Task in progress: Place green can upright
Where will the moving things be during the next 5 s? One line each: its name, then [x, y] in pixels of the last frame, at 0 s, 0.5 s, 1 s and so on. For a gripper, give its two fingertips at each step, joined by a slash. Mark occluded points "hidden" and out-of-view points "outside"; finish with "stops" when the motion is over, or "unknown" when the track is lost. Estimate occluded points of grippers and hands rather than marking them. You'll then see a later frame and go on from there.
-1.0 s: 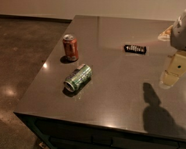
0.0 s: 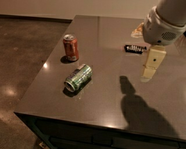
green soda can: [78, 78] [78, 78] [78, 78] [78, 78] [78, 78] [78, 78] [78, 78] [80, 76] [83, 70] [89, 60] [93, 50]
robot gripper: [144, 80]/[132, 36] [130, 82]/[111, 39] [116, 85]/[91, 46] [104, 89]/[74, 54] [96, 93]/[64, 62] [92, 95]/[61, 66] [87, 94]/[62, 71] [81, 88]/[69, 72] [82, 81]/[74, 65] [86, 68]/[81, 53] [89, 56]/[86, 42]

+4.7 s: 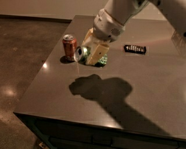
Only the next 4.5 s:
green soda can: [91, 56] [93, 47] [95, 43] [97, 44] [98, 52] [98, 57] [98, 61] [97, 64] [97, 66] [96, 66]
robot gripper: [88, 63]/[83, 49] [90, 52]/[87, 39] [91, 46]/[91, 34] [92, 45]/[94, 35] [93, 53]/[96, 42] [93, 58]/[97, 47] [93, 62]/[98, 52] [93, 65]/[98, 55] [94, 67]/[98, 57] [93, 67]/[97, 57]

